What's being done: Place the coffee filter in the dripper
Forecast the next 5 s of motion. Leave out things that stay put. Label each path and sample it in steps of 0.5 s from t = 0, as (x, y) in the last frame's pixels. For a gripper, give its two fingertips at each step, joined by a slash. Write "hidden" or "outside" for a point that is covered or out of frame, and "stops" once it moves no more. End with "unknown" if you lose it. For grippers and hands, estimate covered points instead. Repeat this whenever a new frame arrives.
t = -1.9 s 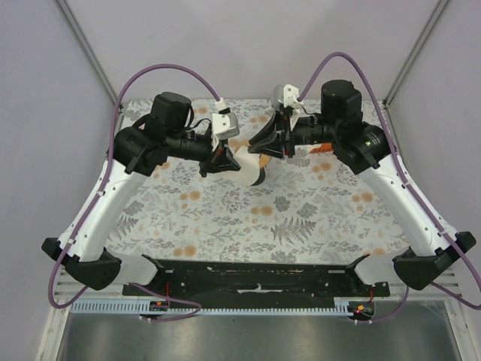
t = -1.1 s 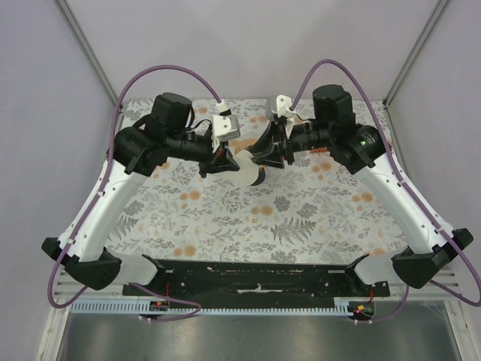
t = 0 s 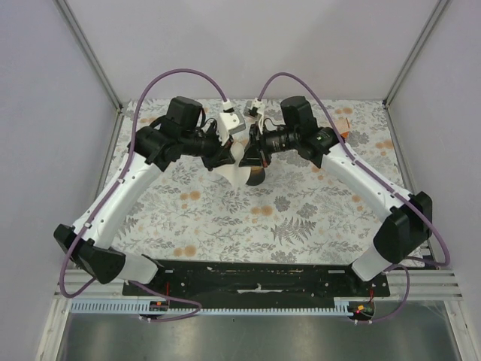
white paper coffee filter: (234, 167) (234, 167) (224, 204) (222, 207) (221, 209) stops
robot's left gripper: (234, 160)/(235, 160) (225, 154)/(231, 161) (218, 145)/(227, 155) (196, 148)/(207, 155) (191, 150)/(202, 157) (189, 152)/(200, 159) (188, 152)/(200, 159) (187, 152)/(199, 158) (191, 161)/(204, 168) (208, 186)/(222, 198) (213, 189)/(224, 203)
robot's right gripper: (235, 164)/(235, 164) (235, 164)/(235, 164) (238, 161)/(238, 161) (266, 128)/(266, 128) (309, 86)/(309, 86) (320, 120)/(320, 120) (322, 133)/(322, 133) (323, 135)/(323, 130) (316, 122)/(322, 98) (309, 93)/(330, 69) (307, 95)/(330, 71)

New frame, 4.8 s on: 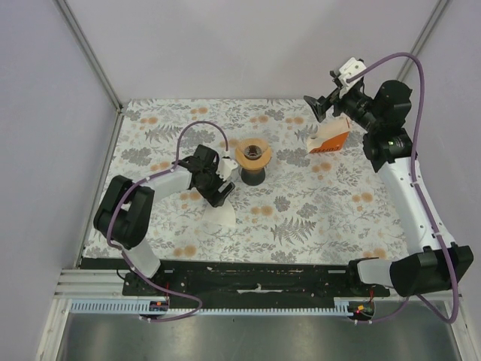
white paper coffee filter: (219, 211) (212, 205) (204, 199) (194, 187) (187, 173) (181, 166) (180, 167) (192, 171) (195, 178) (206, 181) (223, 180)
robot's left gripper: (210, 190)/(222, 204) (221, 193)/(221, 193) (201, 191)/(201, 191) (191, 177)/(191, 177) (187, 160)/(187, 160) (178, 155)/(178, 155) (177, 156)/(177, 156) (190, 158)/(190, 158) (195, 167)/(195, 167) (208, 164)/(208, 164) (190, 152)/(201, 180)
robot's right gripper: (306, 96)/(329, 73) (306, 94)/(330, 70) (298, 108)/(318, 89) (307, 131)/(331, 122) (335, 136)/(361, 124) (331, 132)/(353, 118) (328, 133)/(349, 122) (258, 157)/(264, 127) (206, 181)/(207, 157) (199, 174)/(199, 173) (224, 181)/(224, 181)

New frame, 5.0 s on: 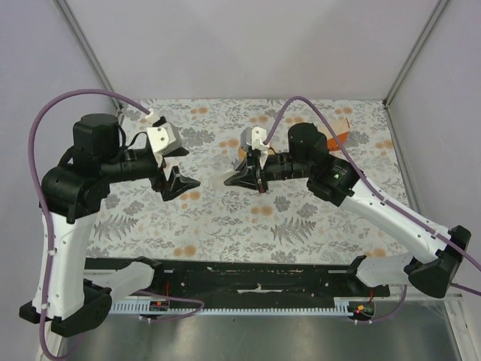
white paper coffee filter: (225, 180) (224, 178) (225, 174) (216, 164) (210, 164) (215, 163) (221, 170) (225, 176) (228, 173) (229, 170) (233, 171)
robot's left gripper: (190, 153)/(201, 181) (209, 165)/(214, 188) (223, 187)/(223, 188) (212, 174)/(212, 174) (195, 167)/(195, 167) (207, 169)/(207, 169) (214, 178)/(217, 191) (221, 181)/(221, 181) (215, 163)/(215, 163) (211, 158)/(217, 173) (220, 165)/(224, 178)
robot's right gripper: (225, 181)/(225, 181) (228, 184)/(228, 184) (224, 178)/(224, 178) (245, 176)/(248, 150) (247, 185)/(246, 157) (227, 172)/(226, 159) (232, 175)/(232, 175) (234, 176)/(234, 176) (234, 174)/(234, 174) (237, 173)/(237, 173) (241, 175)/(241, 175)

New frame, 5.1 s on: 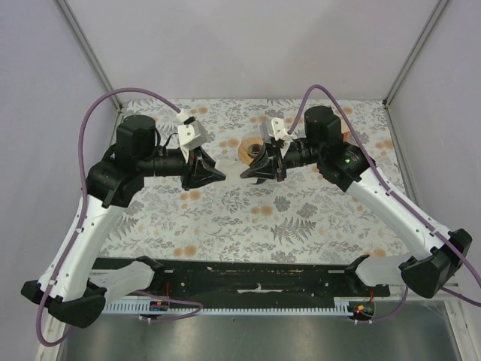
robot's right gripper: (241, 175)/(241, 175) (246, 183)/(246, 165) (238, 180)/(240, 159) (236, 181)/(238, 162) (234, 181)/(235, 169) (234, 180)/(234, 174) (232, 177)/(232, 170) (236, 175)/(237, 166) (234, 177)/(235, 168) (234, 177)/(234, 170) (232, 179)/(232, 175)

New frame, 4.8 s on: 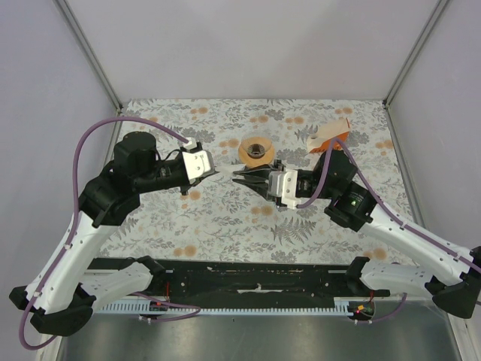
white paper coffee filter: (229, 168) (228, 169) (228, 168) (224, 167) (223, 166) (212, 155) (202, 144) (192, 132) (193, 132) (201, 131) (218, 142)
robot's left gripper: (220, 170)/(220, 170) (220, 170)/(220, 170) (219, 172)/(219, 172) (219, 173)/(219, 173) (218, 172)/(218, 172) (211, 165)/(211, 165) (197, 153)/(197, 153) (188, 136)/(188, 136) (191, 138)/(191, 138) (194, 143)/(197, 151) (201, 122)/(212, 152)
robot's right gripper: (232, 178)/(233, 174) (231, 175)/(231, 174) (226, 169)/(227, 162) (224, 176)/(225, 158) (224, 183)/(223, 158) (218, 180)/(217, 153) (231, 166)/(236, 137) (224, 158)/(227, 141) (210, 149)/(207, 137) (207, 139)/(207, 139) (230, 146)/(230, 146)

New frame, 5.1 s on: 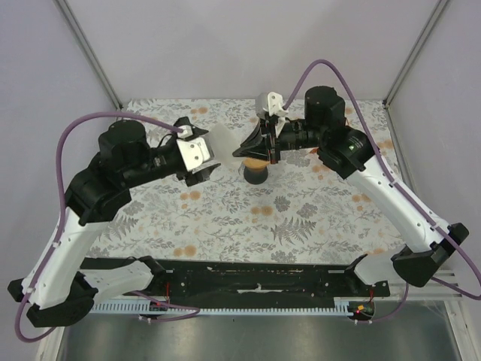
white paper coffee filter: (224, 147) (228, 160) (230, 167) (231, 171) (231, 173) (231, 172) (231, 172) (230, 173) (231, 175) (229, 168) (224, 144)
robot's left gripper: (209, 133)/(220, 162) (227, 154)/(232, 175) (234, 172)/(234, 172) (233, 178)/(233, 178) (233, 178)/(233, 178) (233, 177)/(233, 177) (233, 178)/(233, 178) (233, 177)/(233, 177) (233, 176)/(233, 176) (233, 174)/(233, 174) (216, 135)/(228, 163)
robot's right gripper: (233, 153)/(233, 153) (239, 165)/(239, 165) (241, 175)/(238, 161) (252, 177)/(250, 166) (250, 177)/(248, 169) (252, 179)/(250, 172) (249, 175)/(249, 175) (246, 180)/(245, 178) (242, 183)/(239, 175) (234, 174)/(234, 174) (230, 156)/(230, 156)

